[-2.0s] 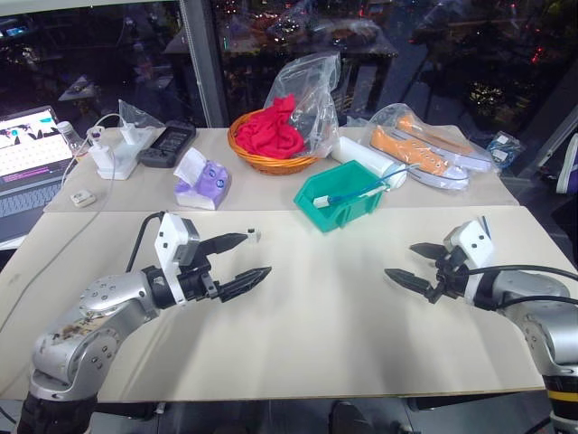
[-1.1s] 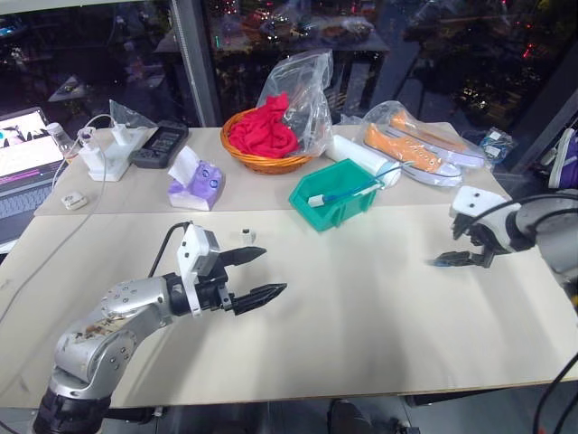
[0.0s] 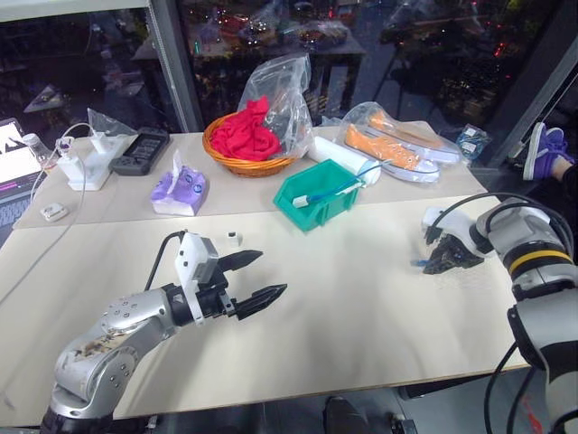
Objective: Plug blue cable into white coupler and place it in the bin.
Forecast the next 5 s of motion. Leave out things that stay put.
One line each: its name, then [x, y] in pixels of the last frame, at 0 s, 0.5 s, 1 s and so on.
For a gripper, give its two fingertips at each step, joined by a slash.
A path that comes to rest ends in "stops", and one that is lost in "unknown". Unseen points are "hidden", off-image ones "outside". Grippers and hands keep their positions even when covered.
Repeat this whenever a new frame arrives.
blue network cable: [453, 250] [453, 260] [350, 298] [343, 297] [354, 298] [353, 298] [353, 298] [355, 294] [362, 279] [370, 267] [374, 267]
white coupler: [234, 239] [234, 239] [236, 238] [241, 237] [253, 234] [255, 234] stops
left gripper: [264, 253]/[288, 285] [264, 251]/[288, 283] [258, 248]/[282, 280] [268, 250]/[292, 285] [271, 285]/[280, 317] [286, 292]/[291, 314] [300, 299]/[302, 311] [313, 301]/[313, 306] [323, 289]/[323, 295] [332, 279]/[332, 287] [334, 282]/[334, 289]
right gripper: [426, 263]/[423, 271] [419, 267]/[416, 272] [315, 307]/[313, 313] [305, 301]/[301, 325] [335, 245]/[322, 266] [335, 256]/[321, 275] [336, 267]/[320, 285] [337, 282]/[321, 297] [335, 280]/[327, 289] [332, 276]/[330, 280] [336, 274]/[333, 278]

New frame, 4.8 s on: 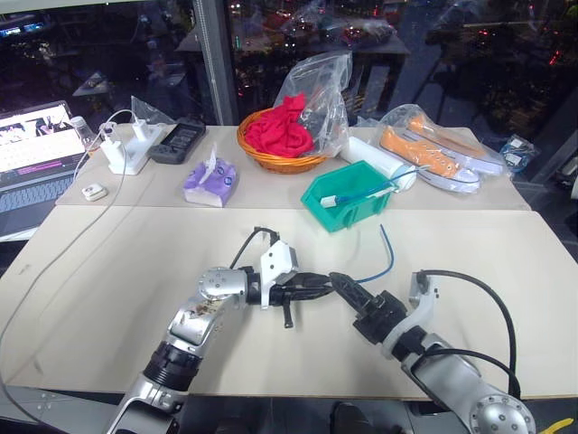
blue network cable: [373, 269] [377, 264] [376, 265] [384, 261] [393, 257] [393, 253] [392, 250] [391, 250] [391, 250] [401, 239] [389, 232]
white coupler: [258, 233] [258, 233] [258, 233] [258, 233] [258, 233] [260, 233] [261, 233] [261, 233] [265, 235] [303, 274] [331, 293]
left gripper: [333, 281]/[333, 288] [334, 282]/[335, 289] [334, 281]/[336, 290] [303, 258]/[313, 270] [271, 234]/[290, 249] [241, 237]/[268, 247] [243, 234]/[270, 241] [253, 232]/[270, 235] [262, 234]/[274, 237] [306, 271]/[316, 280] [334, 290]/[344, 303]
right gripper: [332, 272]/[330, 277] [340, 276]/[339, 281] [341, 276]/[340, 281] [348, 272]/[346, 277] [354, 268]/[352, 274] [354, 264]/[352, 270] [352, 262]/[350, 268] [352, 262]/[350, 268] [352, 262]/[350, 267] [357, 255]/[355, 260] [352, 263]/[350, 268]

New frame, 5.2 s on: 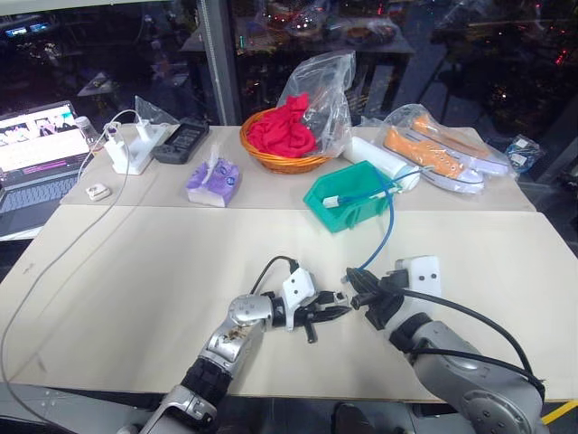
blue network cable: [381, 231] [370, 238] [372, 239] [369, 239] [361, 236] [358, 236] [352, 237] [343, 239] [343, 241] [348, 234] [359, 215]
white coupler: [340, 297] [340, 296] [340, 296] [340, 296] [340, 297] [339, 296] [338, 295] [338, 296] [338, 297] [334, 290] [326, 271]
left gripper: [343, 295]/[352, 308] [345, 294]/[355, 307] [345, 294]/[355, 307] [345, 294]/[354, 307] [344, 294]/[353, 307] [342, 293]/[351, 307] [342, 293]/[351, 306] [341, 294]/[350, 306] [341, 295]/[350, 308] [336, 288]/[345, 302] [321, 268]/[334, 287]
right gripper: [349, 268]/[347, 273] [344, 278]/[343, 284] [346, 279]/[345, 285] [345, 279]/[343, 285] [344, 282]/[342, 287] [341, 280]/[340, 285] [339, 282]/[337, 286] [338, 283]/[335, 287] [337, 284]/[335, 289] [336, 276]/[334, 281] [335, 254]/[333, 260]

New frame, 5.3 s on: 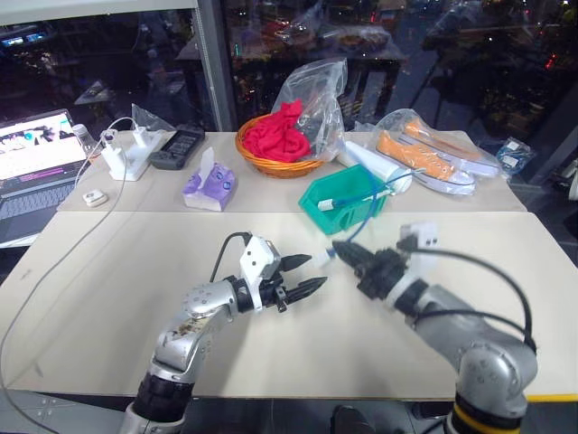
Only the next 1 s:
blue network cable: [366, 203] [364, 176] [363, 187]
white coupler: [321, 259] [317, 221] [324, 212]
left gripper: [312, 257]/[328, 278] [303, 252]/[321, 272] [296, 250]/[315, 269]
right gripper: [334, 241]/[332, 247] [327, 193]/[325, 200] [326, 173]/[323, 181]

